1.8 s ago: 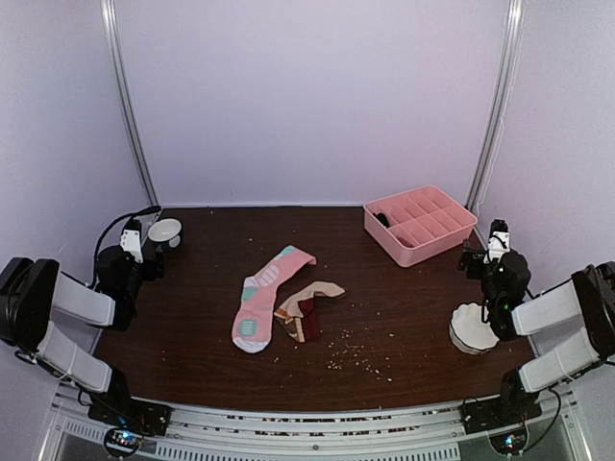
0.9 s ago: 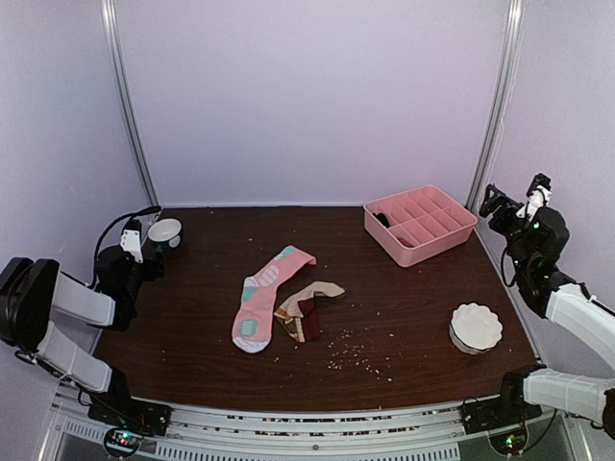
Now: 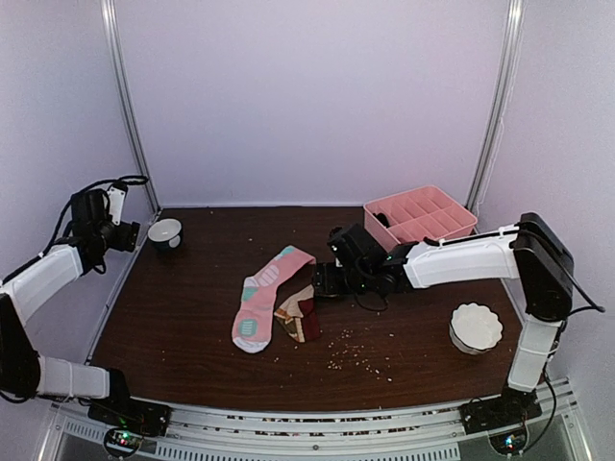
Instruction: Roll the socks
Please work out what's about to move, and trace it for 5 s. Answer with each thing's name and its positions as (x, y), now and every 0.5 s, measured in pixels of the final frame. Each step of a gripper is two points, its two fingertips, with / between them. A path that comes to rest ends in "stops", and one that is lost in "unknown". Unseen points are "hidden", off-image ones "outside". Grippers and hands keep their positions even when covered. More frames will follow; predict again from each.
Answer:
tan striped sock: (304, 307) (304, 307) (304, 306) (304, 306) (304, 306) (316, 280) (343, 253) (351, 235) (330, 286) (330, 301) (344, 289)
robot's left gripper: (101, 217)/(134, 228) (135, 237)/(161, 258) (160, 256)/(177, 282) (195, 268)/(203, 297) (195, 270)/(204, 298) (190, 268)/(201, 296) (196, 270)/(206, 300) (198, 274)/(207, 303) (202, 276)/(210, 304) (248, 272)/(253, 302) (245, 273)/(249, 306)
robot's right gripper: (313, 279)/(344, 278) (311, 287)/(330, 292) (314, 276)/(314, 276) (314, 312)/(330, 311) (304, 327)/(311, 325) (314, 278)/(315, 278) (356, 215)/(356, 215) (355, 159)/(356, 159) (311, 316)/(311, 316) (348, 310)/(348, 310) (380, 266)/(380, 266)

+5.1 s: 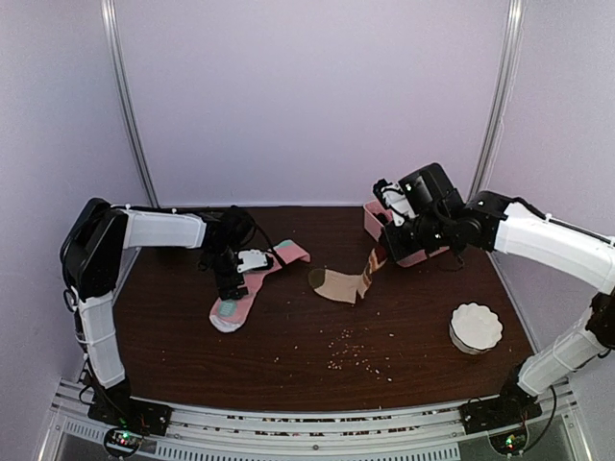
pink sock with teal patches: (251, 283) (242, 279) stops
tan striped sock: (350, 281) hidden (307, 328) (303, 332) (303, 331) (309, 324) (311, 322) stops
robot's left gripper: (231, 266)/(238, 298) (202, 240)/(215, 271) (202, 269)/(207, 302) (235, 297)/(228, 335) (268, 345)/(250, 376) (278, 359)/(266, 380) (280, 363)/(274, 375) (285, 364)/(285, 365) (284, 361)/(284, 361) stops
robot's right gripper: (382, 240)/(383, 240) (322, 234)/(322, 233) (274, 372)/(283, 357) (300, 306)/(311, 301) (318, 308)/(322, 307) (334, 294)/(336, 293) (339, 296)/(357, 288) (370, 310)/(406, 293) (326, 383)/(347, 347) (297, 392)/(307, 366) (291, 377)/(298, 360)

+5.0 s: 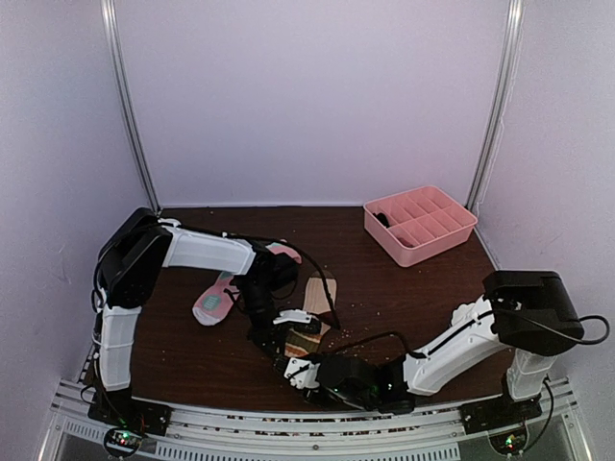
robot's left gripper: (280, 362)/(280, 363) (280, 361)/(278, 367) (275, 342)/(266, 364) (289, 338)/(282, 358) (293, 343)/(286, 367) (300, 347)/(294, 362) (298, 348)/(297, 351) (295, 358)/(295, 359) (286, 359)/(286, 360) (297, 360)/(297, 361) (297, 361)/(297, 361)
robot's right gripper: (290, 377)/(297, 360) (290, 367)/(292, 363) (300, 367)/(301, 366) (305, 362)/(306, 361) (308, 355)/(308, 355) (308, 355)/(308, 355) (309, 359)/(310, 359) (315, 366)/(323, 361) (369, 333)/(402, 326) (343, 373)/(363, 354) (308, 371)/(321, 356)

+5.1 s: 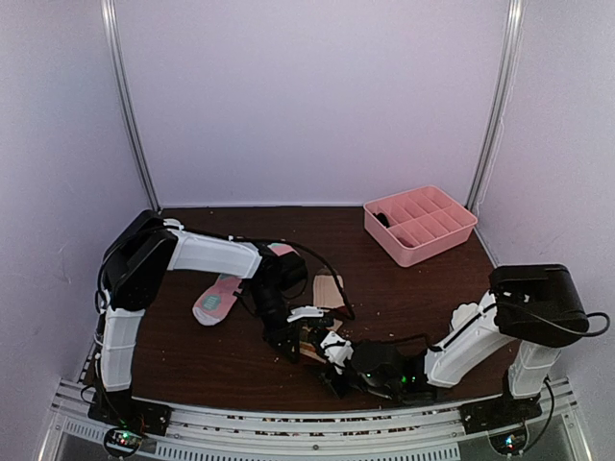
robot's left gripper: (297, 361)/(297, 361) (297, 361)/(297, 361) (296, 361)/(296, 364) (291, 335)/(288, 351) (303, 341)/(296, 358) (307, 356)/(301, 368) (301, 350)/(295, 362) (305, 349)/(300, 360) (303, 351)/(300, 358) (305, 353)/(305, 354) (301, 365)/(301, 366)
robot's right gripper: (306, 366)/(316, 353) (303, 367)/(307, 361) (310, 363)/(310, 363) (316, 355)/(316, 355) (319, 356)/(320, 356) (316, 354)/(316, 354) (315, 355)/(316, 355) (315, 355)/(316, 355) (315, 356)/(316, 356) (317, 357)/(325, 356) (350, 385)/(359, 372)

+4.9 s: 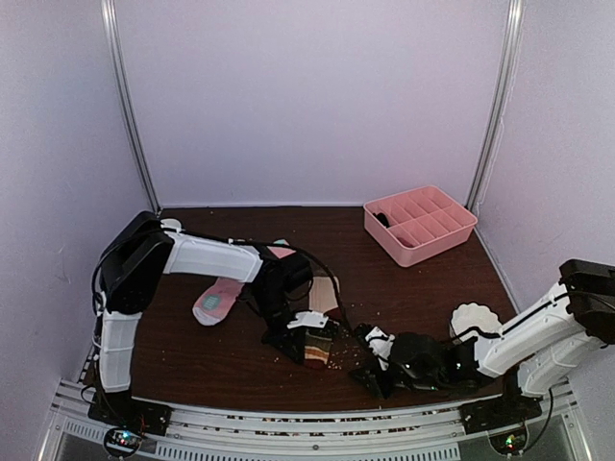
robot's left gripper: (301, 362)/(301, 363) (300, 368)/(300, 369) (299, 369)/(298, 369) (298, 369)/(298, 369) (298, 366)/(295, 370) (286, 328)/(275, 357) (294, 347)/(281, 373) (303, 350)/(296, 365) (303, 353)/(296, 368) (300, 359)/(299, 363) (296, 357)/(295, 359)
robot's right gripper: (350, 374)/(360, 363) (316, 385)/(321, 371) (307, 381)/(310, 369) (310, 374)/(311, 368) (308, 372)/(308, 371) (307, 373)/(307, 372) (313, 364)/(313, 364) (313, 364)/(313, 364) (312, 364)/(313, 364) (312, 363)/(312, 364) (332, 361)/(337, 360)

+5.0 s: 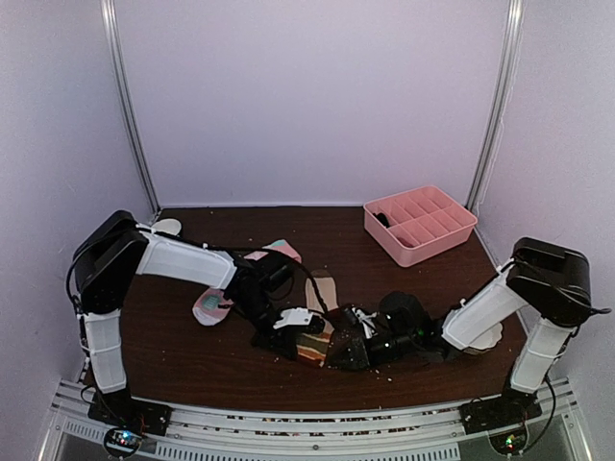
robot's left gripper: (296, 357)/(295, 358) (297, 360)/(297, 361) (296, 362)/(295, 363) (296, 361)/(296, 362) (296, 361)/(296, 362) (294, 359)/(293, 364) (284, 300)/(283, 319) (242, 248)/(255, 279) (272, 280)/(273, 295) (286, 342)/(282, 355) (292, 350)/(287, 362)
robot's right gripper: (329, 361)/(334, 361) (358, 315)/(389, 303) (344, 364)/(368, 333) (306, 372)/(316, 348) (304, 373)/(308, 359) (306, 366)/(307, 364) stops

